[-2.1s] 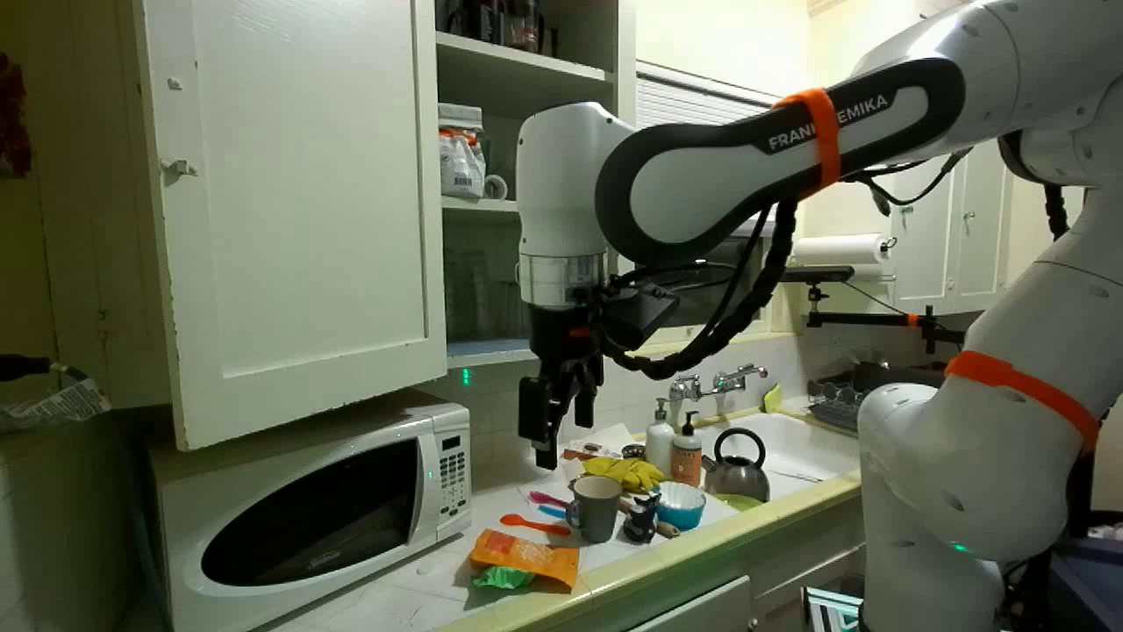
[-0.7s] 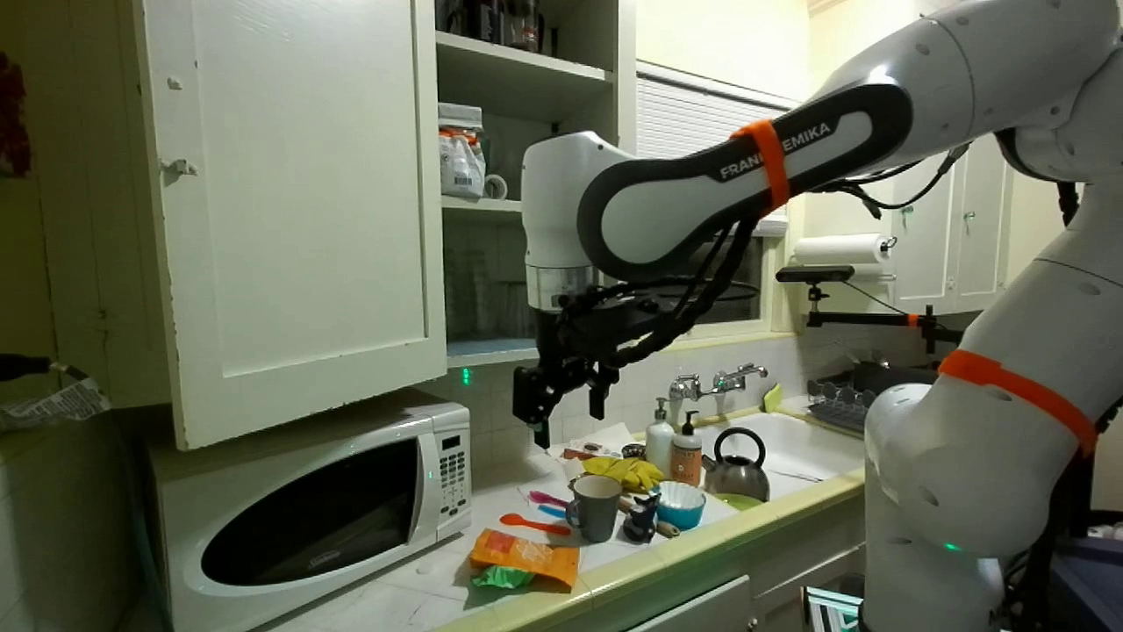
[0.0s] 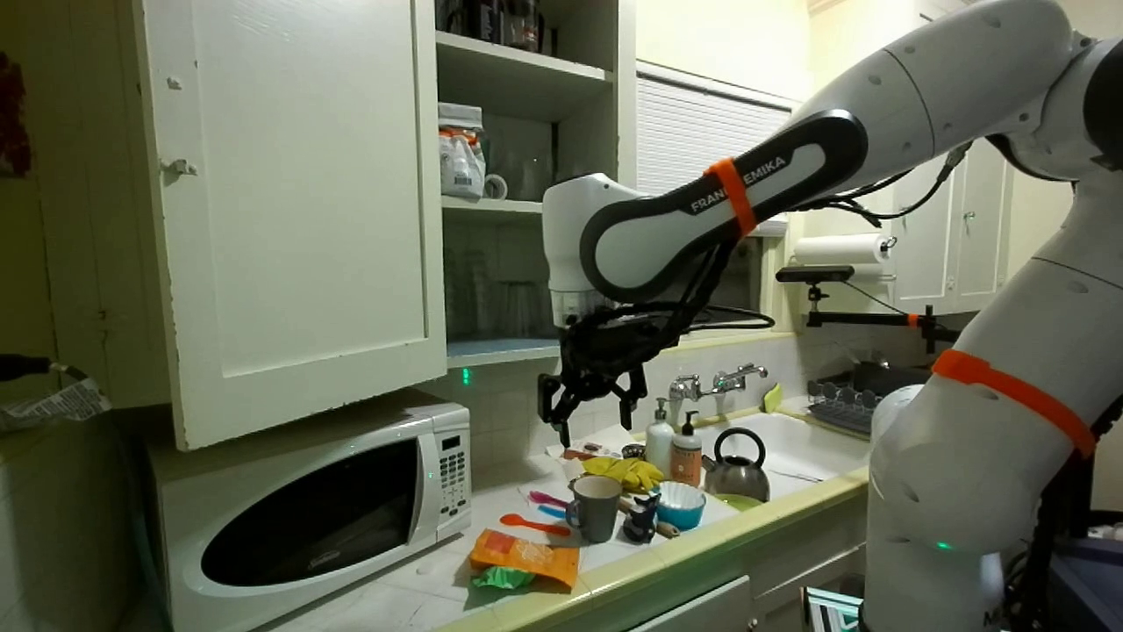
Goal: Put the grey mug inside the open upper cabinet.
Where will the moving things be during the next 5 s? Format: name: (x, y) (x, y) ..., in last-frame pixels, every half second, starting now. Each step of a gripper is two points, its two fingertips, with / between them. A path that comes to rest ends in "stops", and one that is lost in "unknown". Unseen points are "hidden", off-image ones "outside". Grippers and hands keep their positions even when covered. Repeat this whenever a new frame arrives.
gripper: (624, 427)/(569, 444) (626, 441)/(569, 448) (629, 455)/(574, 458) (630, 463)/(583, 458) (630, 466)/(589, 458) (627, 470)/(591, 459) (607, 488)/(588, 469) (618, 501)/(587, 487) (622, 500)/(585, 490) (639, 496)/(594, 494) (609, 495)/(566, 486)

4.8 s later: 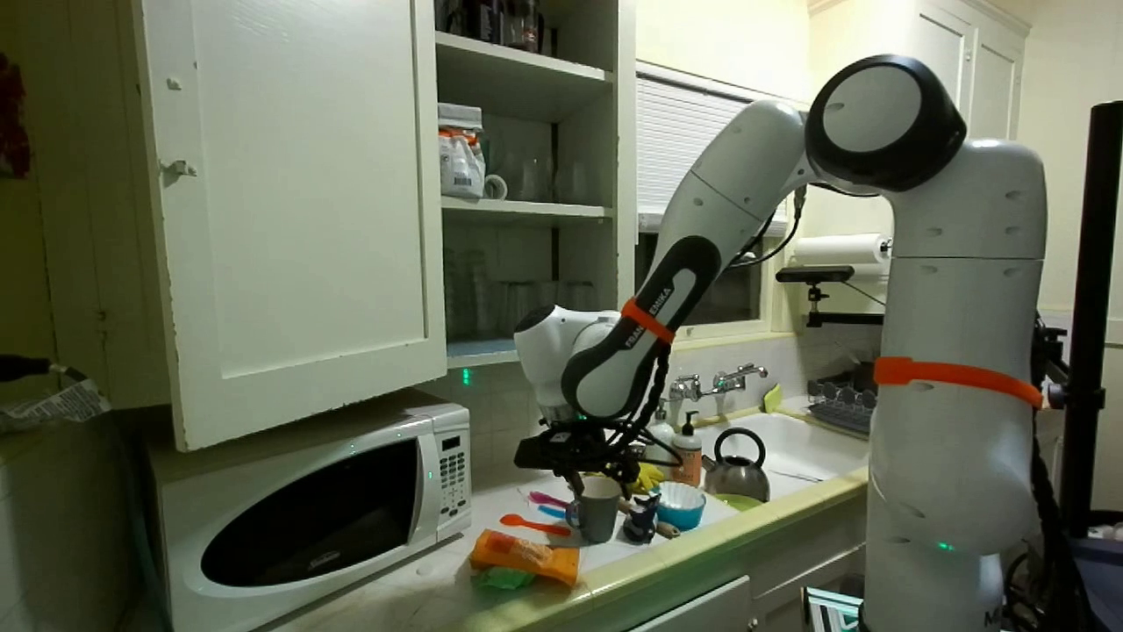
gripper: (626, 495)/(581, 491) (600, 495)/(560, 482) (596, 499)/(558, 485) (592, 508)/(559, 491) (583, 518)/(558, 503) (579, 519)/(557, 507) (581, 511)/(560, 500) (591, 511)/(570, 502) (599, 510)/(581, 503) stops

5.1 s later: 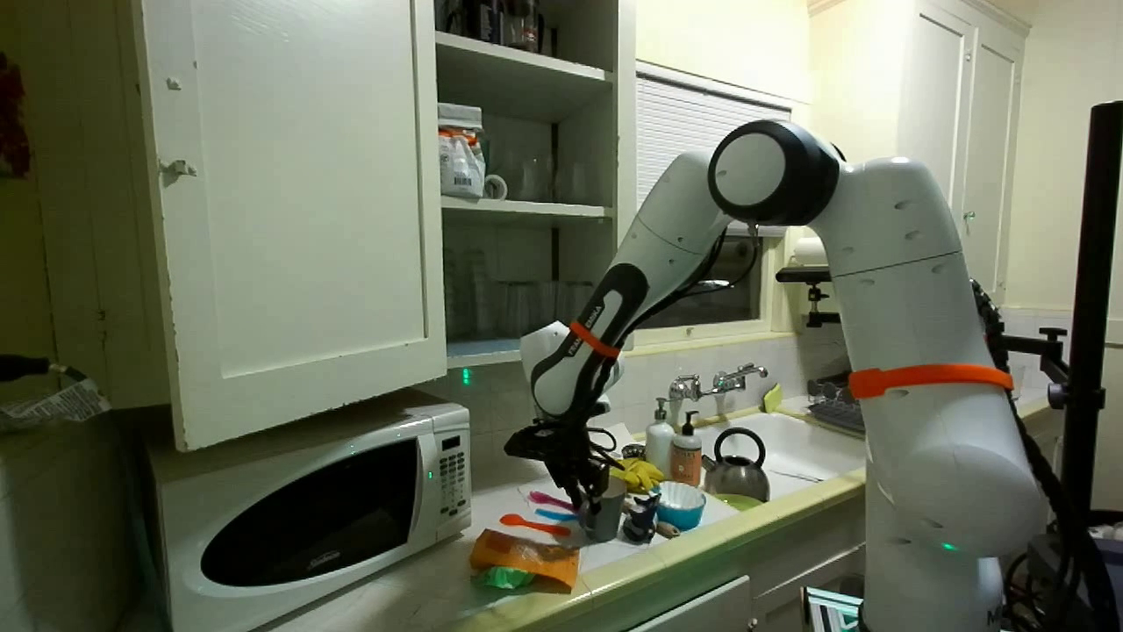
grey mug: (602, 507) (606, 507) (607, 507) (604, 509) (596, 511) (589, 514) (586, 514) (587, 514) (590, 514) (590, 512) (593, 480)
gripper: (597, 511)/(579, 507) (597, 511)/(582, 508) (593, 511)/(586, 509) (586, 509)/(578, 508) (575, 509)/(567, 508) (582, 510)/(563, 509) (592, 509)/(556, 507) (590, 517)/(565, 516) (582, 520)/(574, 519) (581, 514)/(573, 513) (575, 488)/(566, 488)

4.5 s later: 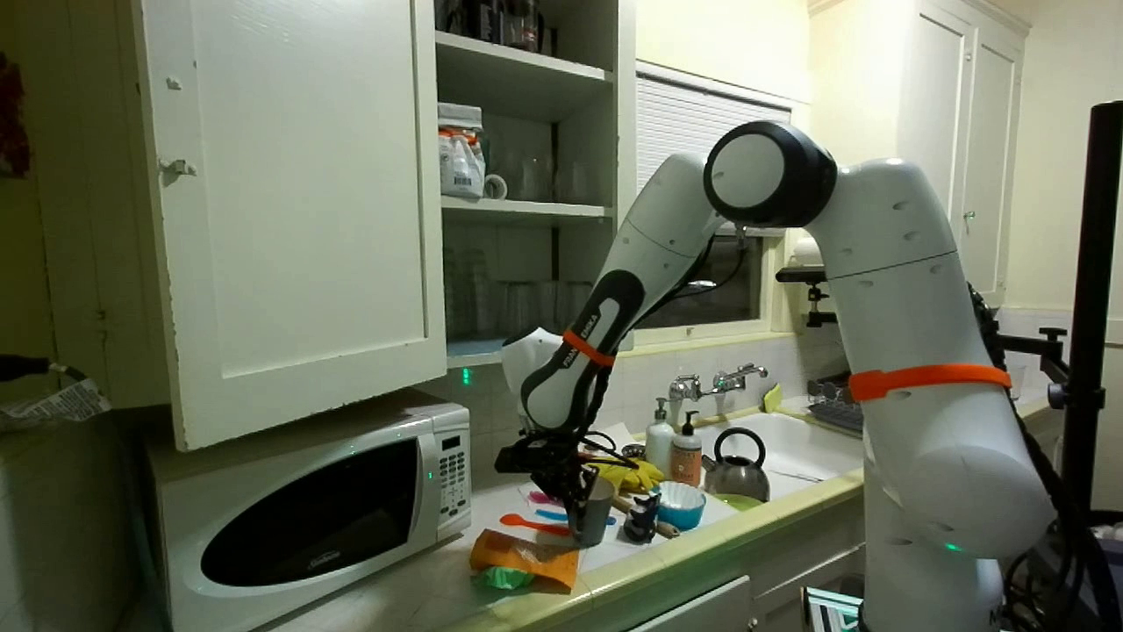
grey mug: (590, 514) (593, 482) (596, 450) (597, 418) (573, 394) (549, 370) (525, 334) (520, 307) (518, 311) (517, 316) (515, 321)
gripper: (582, 515)/(573, 515) (575, 489)/(566, 490) (587, 453)/(578, 455) (608, 414)/(599, 417) (599, 416)/(590, 419) (568, 366)/(559, 369) (546, 327)/(538, 329) (542, 294)/(534, 297) (544, 306)/(537, 309) (556, 300)/(550, 303) (539, 314)/(532, 318)

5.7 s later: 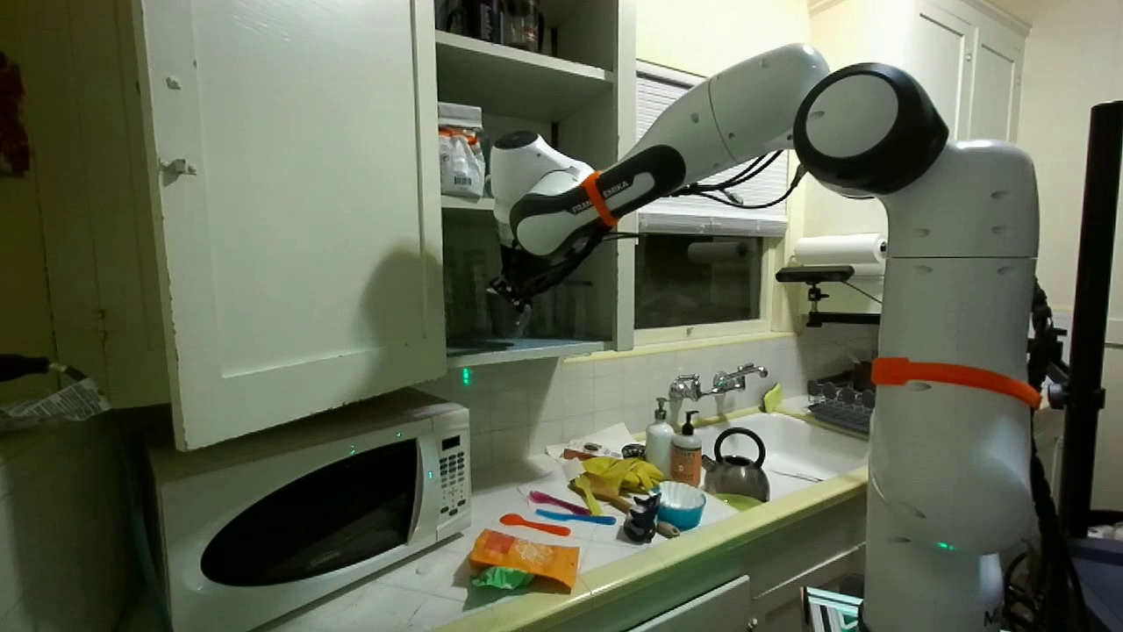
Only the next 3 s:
gripper: (528, 306)/(521, 310) (519, 310)/(513, 314) (517, 309)/(510, 313) (522, 298)/(500, 309) (524, 285)/(487, 298) (546, 281)/(506, 288) (610, 265)/(570, 264)

